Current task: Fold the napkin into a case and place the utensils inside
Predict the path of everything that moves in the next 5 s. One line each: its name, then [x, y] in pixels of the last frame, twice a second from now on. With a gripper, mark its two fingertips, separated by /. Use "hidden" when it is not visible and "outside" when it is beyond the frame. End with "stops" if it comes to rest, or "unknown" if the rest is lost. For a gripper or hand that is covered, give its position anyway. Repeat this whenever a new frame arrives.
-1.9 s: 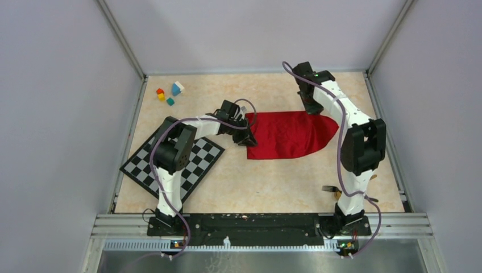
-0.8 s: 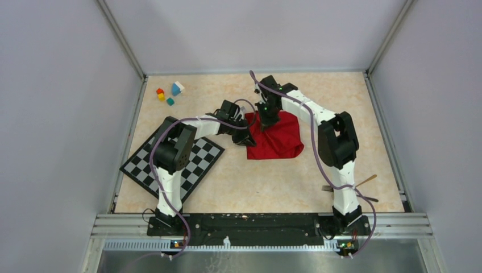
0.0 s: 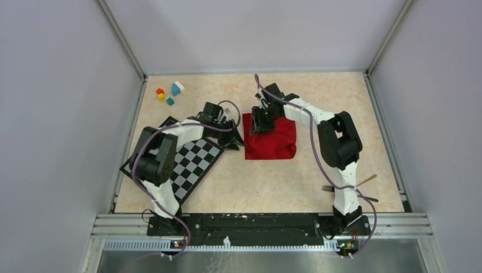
robot's left gripper: [239, 148]/[245, 145] [244, 137]/[251, 133] [255, 150]/[260, 148] [253, 149]/[258, 148] [248, 146]/[254, 145] [245, 156]/[252, 154] [247, 157]/[253, 155] [249, 158]/[251, 157] [250, 156]/[250, 156] stops
robot's right gripper: [251, 134]/[258, 135] [278, 137]/[282, 138] [279, 137]/[285, 139] [284, 149]/[293, 148] [293, 151]/[301, 149] [292, 151]/[300, 150] [292, 151]/[300, 150] [294, 152]/[300, 151] [291, 155]/[298, 153] [300, 156]/[300, 156] [291, 157]/[300, 156]

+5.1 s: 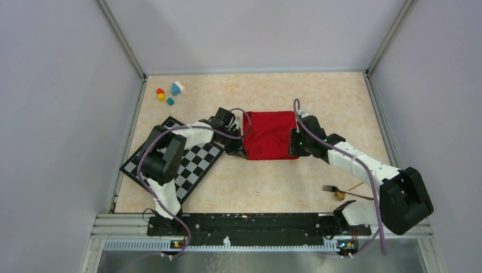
red cloth napkin: [270, 136] [270, 136] [271, 136] [275, 139] [264, 160] stops
robot's left gripper: [248, 156]/[248, 156] [247, 157]/[248, 157] [258, 120]/[262, 119] [261, 138]/[265, 137] [258, 159]/[270, 158] [244, 173]/[250, 173] [238, 175]/[248, 175] [234, 175]/[242, 175] [232, 179]/[239, 178] stops
robot's right gripper: [289, 151]/[294, 151] [295, 156]/[298, 157] [282, 144]/[284, 144] [296, 143]/[298, 143] [288, 137]/[295, 136] [280, 174]/[282, 174] [283, 177]/[289, 178] [286, 185]/[292, 188] [284, 183]/[289, 188] stops

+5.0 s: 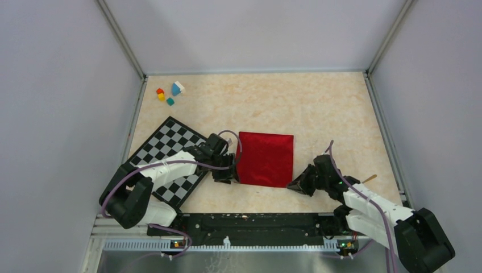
red cloth napkin: [264, 159] [264, 159] [264, 159] [264, 160] [264, 158] [265, 153] [265, 147] [265, 141] [266, 140] [265, 144] [264, 153]
robot's left gripper: [231, 182]/[239, 181] [233, 183]/[238, 182] [234, 183]/[238, 183] [236, 183]/[236, 183] [235, 184]/[235, 184] [238, 176]/[238, 176] [245, 122]/[245, 122] [247, 98]/[247, 98] [249, 94]/[249, 94] [248, 101]/[248, 101] [240, 155]/[240, 155]
robot's right gripper: [287, 186]/[288, 186] [287, 186]/[288, 187] [286, 186]/[287, 188] [286, 186]/[288, 188] [286, 187]/[287, 187] [287, 179]/[287, 179] [288, 129]/[288, 130] [284, 106]/[285, 106] [287, 98]/[287, 98] [287, 107]/[287, 107] [285, 150]/[285, 150]

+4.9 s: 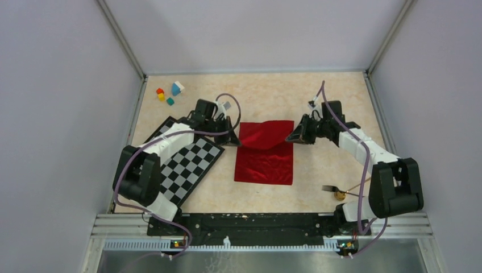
robot's left gripper: [241, 144]/[241, 144] [240, 172]/[240, 172] [239, 178]/[239, 178] [237, 179]/[237, 179] [237, 181]/[237, 181] [232, 182]/[236, 181] [241, 176]/[241, 176] [241, 182]/[241, 182] stops
robot's right gripper: [286, 140]/[286, 140] [288, 168]/[288, 168] [289, 175]/[289, 175] [289, 177]/[289, 177] [288, 178]/[288, 178] [288, 180]/[288, 180] [288, 180]/[288, 180] [280, 147]/[286, 149] [243, 145]/[244, 146] [237, 137]/[237, 137] [252, 120]/[254, 122]

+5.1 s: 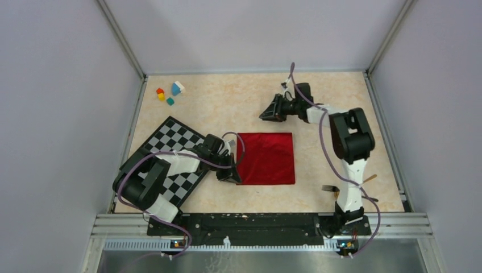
robot's left gripper: [241, 183]/[241, 183] [248, 158]/[249, 158] [246, 168]/[246, 168] [245, 168]/[245, 168] [242, 157]/[246, 156] [236, 185]/[244, 184] [239, 188]/[247, 187] [242, 189]/[244, 189] stops
robot's right gripper: [259, 118]/[261, 120] [265, 135]/[267, 137] [270, 142]/[271, 143] [282, 134]/[283, 135] [273, 169]/[276, 170] [289, 167]/[296, 168] [299, 175]/[305, 177] [297, 180]/[301, 182] [297, 185]/[300, 186] stops

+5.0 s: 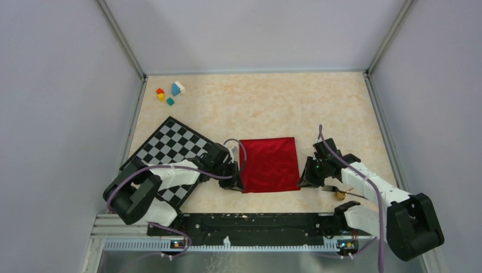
robot's right gripper: [298, 184]/[300, 185] [298, 183]/[298, 183] [294, 183]/[294, 183] [258, 155]/[258, 155] [247, 144]/[247, 144] [245, 143]/[245, 143] [244, 143]/[244, 143] stops

